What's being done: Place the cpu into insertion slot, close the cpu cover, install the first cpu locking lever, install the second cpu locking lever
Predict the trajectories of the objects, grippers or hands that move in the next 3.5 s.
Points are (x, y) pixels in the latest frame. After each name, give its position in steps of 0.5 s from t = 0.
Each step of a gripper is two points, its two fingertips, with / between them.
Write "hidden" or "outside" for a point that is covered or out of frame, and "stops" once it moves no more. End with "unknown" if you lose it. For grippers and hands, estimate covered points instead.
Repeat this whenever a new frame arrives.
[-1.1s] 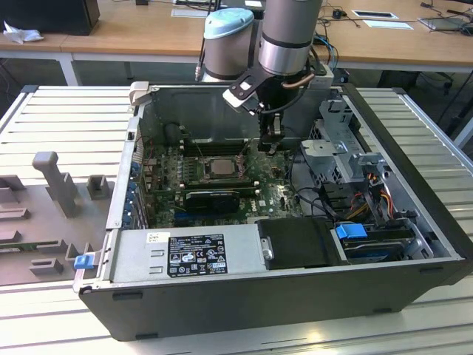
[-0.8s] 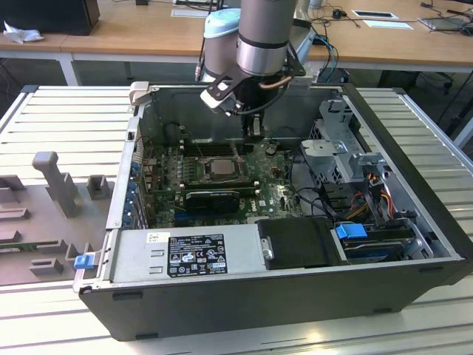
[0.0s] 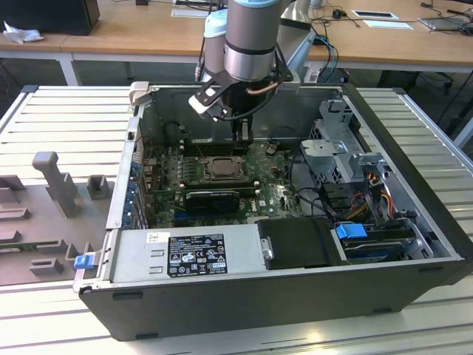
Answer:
gripper: (237, 156)/(237, 156) (233, 157)/(233, 157) (230, 157)/(230, 157) (230, 157)/(230, 157) (230, 157)/(229, 157) (230, 148)/(230, 148) (231, 140)/(231, 140) (231, 140)/(231, 140)

